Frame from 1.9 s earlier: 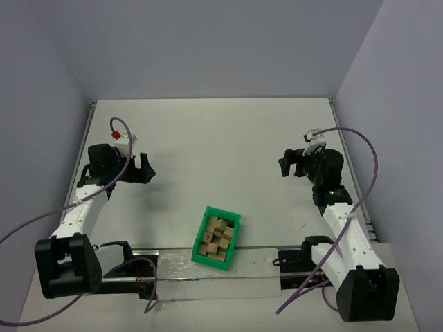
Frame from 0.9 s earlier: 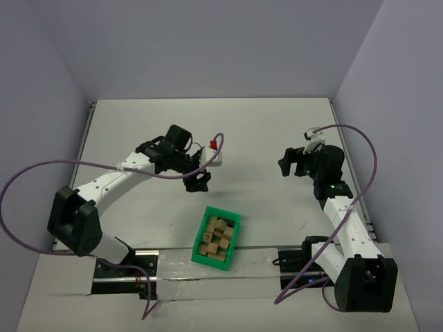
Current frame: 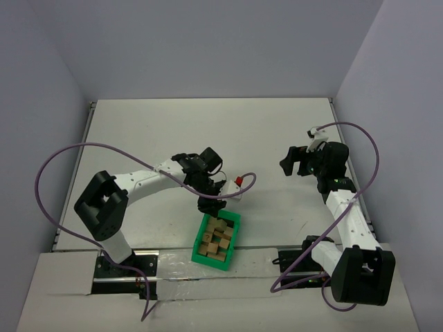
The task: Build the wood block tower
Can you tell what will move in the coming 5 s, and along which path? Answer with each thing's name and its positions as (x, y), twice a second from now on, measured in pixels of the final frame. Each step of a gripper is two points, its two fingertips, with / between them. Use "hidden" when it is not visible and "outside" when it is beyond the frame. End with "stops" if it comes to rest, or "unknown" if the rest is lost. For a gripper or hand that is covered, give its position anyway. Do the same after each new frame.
green plastic bin: (216, 238) (215, 237) (213, 215) (208, 179) (205, 159) (205, 151) (207, 149) (208, 150) (209, 151) (204, 134) (198, 116)
dark brown rectangular block: (227, 223) (226, 222) hidden hidden hidden hidden hidden hidden (234, 226) (237, 230) (240, 234)
light wooden cube: (221, 225) (220, 224) (215, 203) (207, 168) (202, 153) hidden hidden hidden (214, 243) (217, 243) (219, 242)
light wooden cube: (213, 248) (213, 247) (212, 225) (211, 189) (209, 168) hidden hidden hidden hidden hidden (202, 196)
light wooden cube: (208, 237) (207, 236) (205, 216) (201, 182) (198, 164) hidden hidden hidden (217, 189) stops
light wooden cube: (224, 243) (224, 241) (221, 218) (216, 180) (212, 160) (210, 160) (215, 168) (222, 179) (230, 189) stops
brown rectangular wooden block: (221, 235) (221, 234) (217, 211) (210, 175) (206, 158) hidden hidden hidden (226, 180) stops
light wooden cube: (228, 232) (227, 230) (222, 207) (215, 171) (210, 153) hidden hidden hidden hidden hidden (221, 169)
light rectangular wooden block: (216, 257) (216, 255) (216, 230) (216, 190) (214, 168) hidden hidden hidden hidden hidden (217, 157)
light rectangular wooden block: (211, 224) (210, 223) (206, 204) (199, 172) (195, 156) hidden hidden hidden hidden hidden (206, 167)
light wooden cube: (203, 250) (203, 249) (203, 227) (202, 191) (200, 171) hidden hidden hidden hidden hidden hidden
left gripper: (214, 215)/(221, 207) (214, 214)/(220, 208) (209, 194)/(214, 190) (201, 162)/(204, 157) (197, 146)/(200, 140) (198, 139)/(200, 134) (200, 140)/(200, 134) (203, 146)/(202, 140) (206, 151)/(204, 145) (198, 135)/(196, 129) (190, 116)/(187, 110)

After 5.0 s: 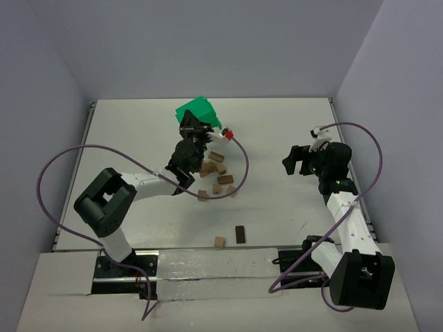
green plastic bin: (198, 116) (155, 122) (112, 128) (116, 152) (113, 155) stops
left gripper: (190, 116)/(187, 110) (142, 126)/(138, 121) (93, 136)/(89, 131) (98, 158)/(93, 153) (94, 160)/(90, 155) (98, 160)/(94, 142) (136, 162)/(143, 142) (191, 188)/(199, 174) (216, 224)/(221, 210) (222, 245)/(226, 229) (224, 251)/(226, 236)

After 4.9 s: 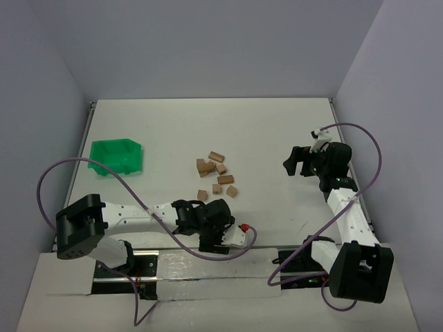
light wooden cube: (217, 189) (217, 189) hidden hidden (218, 191) (219, 194) (220, 195) (220, 196) hidden (224, 195) (224, 195)
left gripper: (225, 252)/(227, 236) (221, 246)/(223, 237) (211, 223)/(214, 214) (206, 201)/(210, 192) (207, 195)/(212, 187) (208, 198)/(213, 190) (209, 199)/(215, 191) (210, 200)/(221, 193) (212, 201)/(225, 194) (214, 200)/(229, 193) (215, 197)/(230, 191)

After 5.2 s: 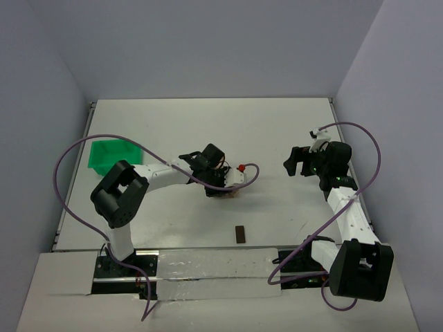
brown rectangular wooden block: hidden hidden hidden hidden (226, 180) (226, 180) (226, 180) (225, 179) (224, 176) (219, 171) (214, 183)
left gripper: (215, 197)/(229, 190) (214, 198)/(226, 191) (212, 202)/(224, 195) (212, 205)/(227, 197) (218, 189)/(234, 181) (222, 185)/(236, 174) (222, 185)/(236, 174) (222, 184)/(233, 174) (220, 180)/(229, 172) (211, 174)/(219, 166) (208, 187)/(215, 178)

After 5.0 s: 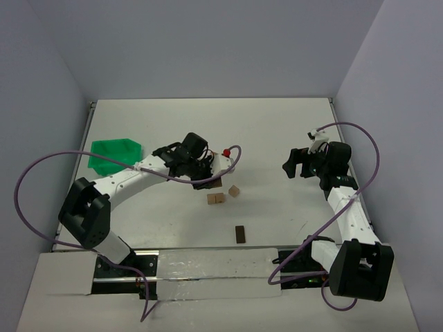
brown rectangular wooden block: (214, 183) (215, 188) (215, 192) (215, 195) stops
left gripper: (208, 187)/(215, 178) (210, 192)/(217, 183) (210, 196)/(219, 187) (211, 198)/(219, 190) (211, 199)/(220, 190) (213, 199)/(221, 191) (213, 199)/(221, 191) (212, 200)/(222, 189) (210, 195)/(223, 183) (198, 170)/(210, 156) (195, 179)/(208, 166)

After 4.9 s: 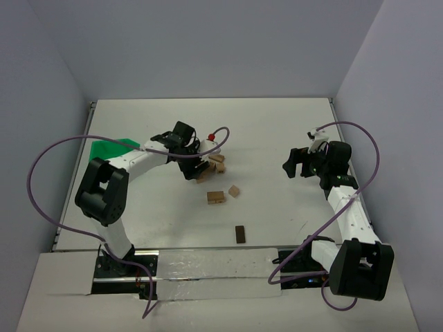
light wooden cube: (200, 178) (200, 178) (200, 178) (201, 176) (203, 175) (209, 188) (212, 194) stops
left gripper: (195, 178)/(208, 165) (196, 183)/(207, 170) (197, 182)/(204, 172) (197, 181)/(204, 171) (198, 180)/(205, 170) (204, 192)/(212, 183) (207, 199)/(215, 189) stops

